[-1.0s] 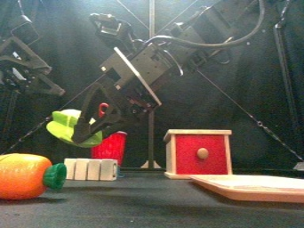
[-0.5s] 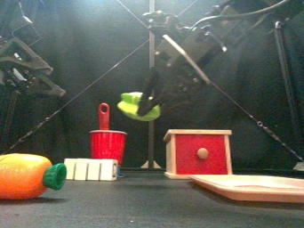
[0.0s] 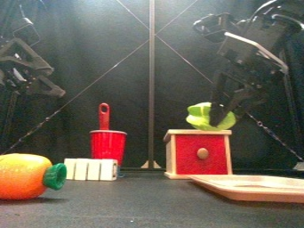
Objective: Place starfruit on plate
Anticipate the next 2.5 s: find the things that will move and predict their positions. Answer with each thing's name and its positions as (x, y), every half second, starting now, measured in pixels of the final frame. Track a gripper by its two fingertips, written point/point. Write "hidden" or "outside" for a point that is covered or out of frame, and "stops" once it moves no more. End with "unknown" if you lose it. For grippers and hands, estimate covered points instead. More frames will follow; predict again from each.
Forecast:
green starfruit: (210, 117) (238, 145) (249, 156) (260, 167) (258, 169) (256, 169)
robot's right gripper: (209, 111)/(224, 115) (242, 144)/(257, 143) (252, 158)/(265, 155) (255, 163)/(271, 158) (257, 162)/(271, 158) (261, 158)/(274, 153)

